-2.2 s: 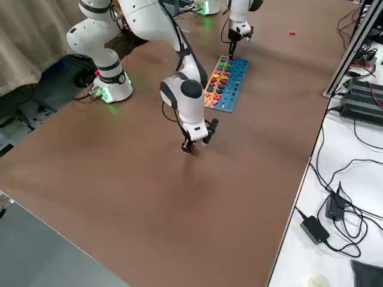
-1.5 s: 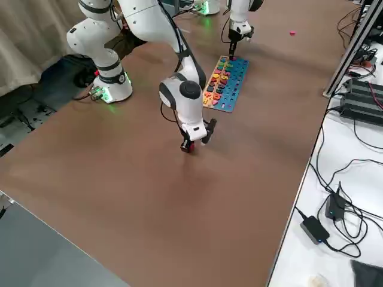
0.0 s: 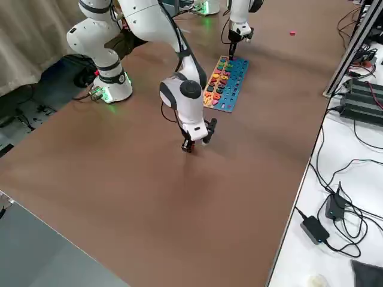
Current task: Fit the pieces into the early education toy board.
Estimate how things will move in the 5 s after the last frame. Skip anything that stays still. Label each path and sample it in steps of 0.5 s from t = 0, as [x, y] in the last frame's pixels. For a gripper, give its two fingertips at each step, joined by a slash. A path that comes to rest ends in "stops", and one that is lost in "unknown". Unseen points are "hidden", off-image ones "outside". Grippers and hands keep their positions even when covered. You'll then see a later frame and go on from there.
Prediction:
small red ring piece: [192, 148] [192, 147] [192, 147] [199, 138] [207, 125] [215, 111] [217, 109] [220, 107] [221, 106] hidden hidden
left gripper: [189, 152]/[192, 147] [189, 151]/[192, 147] [189, 150]/[192, 147] [196, 141]/[199, 138] [205, 128]/[208, 125] [213, 114]/[216, 111] [216, 112]/[218, 109] [218, 110]/[220, 107] [220, 108]/[222, 105] stops
right gripper: [231, 60]/[232, 58] [231, 60]/[232, 58] [231, 60]/[232, 58] [231, 60]/[232, 58] [231, 60]/[232, 58] [231, 59]/[232, 57] [233, 56]/[234, 55] [234, 54]/[236, 52] [240, 49]/[241, 47] [261, 36]/[263, 34] [278, 27]/[279, 25]

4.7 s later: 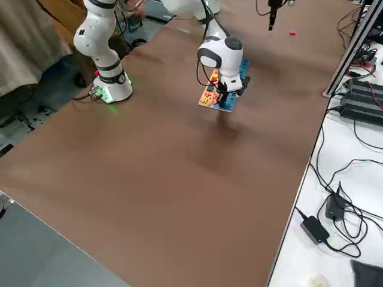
left gripper: [222, 107]/[224, 105] [222, 107]/[224, 105] [222, 107]/[224, 105] [222, 107]/[224, 105] [222, 108]/[224, 105] [222, 108]/[224, 105] [222, 108]/[224, 105] [222, 108]/[224, 105] [222, 108]/[224, 104] [222, 107]/[225, 102] [221, 103]/[227, 96]
right gripper: [270, 30]/[271, 29] [283, 24]/[284, 23] [296, 18]/[297, 17] [298, 17]/[299, 16] [300, 16]/[301, 15] [302, 16]/[304, 14] [305, 15]/[306, 13] [305, 19]/[303, 15] [301, 24]/[298, 19] [298, 29]/[294, 23] [296, 31]/[292, 26]

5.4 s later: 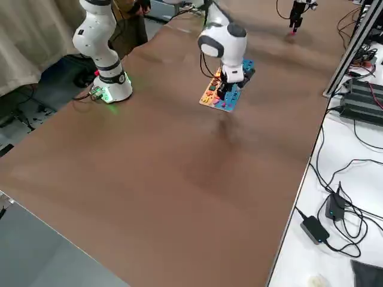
small red block piece: [293, 33] [293, 33] [293, 33] [293, 33] [293, 33] [293, 33] [291, 31] [287, 27] [284, 23] [270, 28] [253, 35]
left gripper: [221, 99]/[229, 91] [207, 88]/[217, 77] [194, 76]/[206, 63] [183, 66]/[197, 50] [185, 59]/[198, 43] [186, 52]/[199, 36] [188, 49]/[201, 34] [189, 50]/[203, 34] [191, 50]/[204, 35] [193, 52]/[207, 36] [195, 54]/[209, 38]
right gripper: [294, 32]/[291, 27] [294, 33]/[291, 29] [294, 34]/[291, 30] [294, 34]/[292, 31] [294, 34]/[292, 31] [294, 34]/[292, 31] [292, 32]/[291, 29] [289, 28]/[287, 26] [286, 24]/[284, 22] [271, 29]/[270, 27] [254, 36]/[253, 34]

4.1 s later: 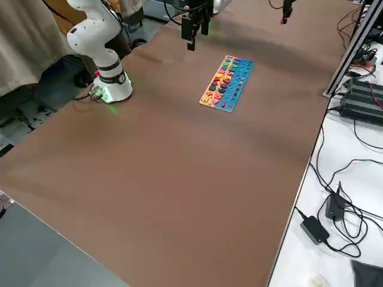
small red block piece: [283, 22] [266, 30] [250, 37] [233, 44] [231, 48] [231, 50] [231, 52] [232, 54] stops
left gripper: [191, 50]/[205, 35] [193, 52]/[207, 37] [195, 55]/[210, 39] [197, 57]/[212, 41] [192, 51]/[208, 35] [189, 49]/[206, 33] [187, 50]/[204, 34] stops
right gripper: [285, 23]/[283, 21] [268, 30]/[266, 28] [251, 38]/[249, 36] [233, 45]/[232, 43] [231, 48]/[230, 46] [231, 51]/[230, 49] [231, 53]/[231, 51] [232, 55]/[232, 53] [231, 57]/[231, 55] stops

